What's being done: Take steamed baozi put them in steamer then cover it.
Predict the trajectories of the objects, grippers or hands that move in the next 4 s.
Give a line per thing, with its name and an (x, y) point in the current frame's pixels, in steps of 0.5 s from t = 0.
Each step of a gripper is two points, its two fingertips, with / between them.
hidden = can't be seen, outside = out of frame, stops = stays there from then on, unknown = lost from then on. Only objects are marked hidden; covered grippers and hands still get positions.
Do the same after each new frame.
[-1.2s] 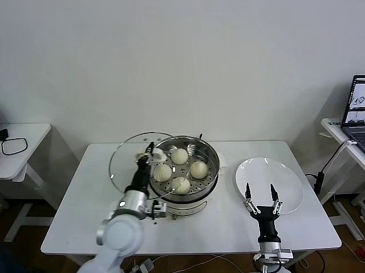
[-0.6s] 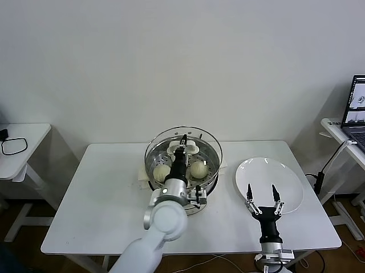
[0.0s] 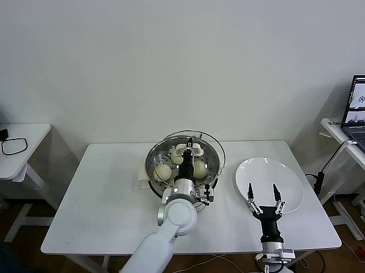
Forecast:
glass lid with white handle: (189, 160) (185, 162) (183, 163) stops
robot's left gripper: (191, 137)/(191, 139) (187, 139)/(187, 141) (186, 141)/(186, 143) (185, 143)/(185, 145) (185, 143)/(185, 151) (168, 143)/(174, 159) (136, 154)/(159, 166) (110, 167)/(138, 173) (102, 171)/(130, 175)
robot's right gripper: (276, 185)/(251, 184) (274, 185)/(250, 185) (273, 185)/(249, 184) (273, 185)/(249, 184) (271, 185)/(247, 185) (272, 183)/(248, 183) (271, 179)/(247, 179) (268, 175)/(244, 176) (269, 175)/(244, 176)

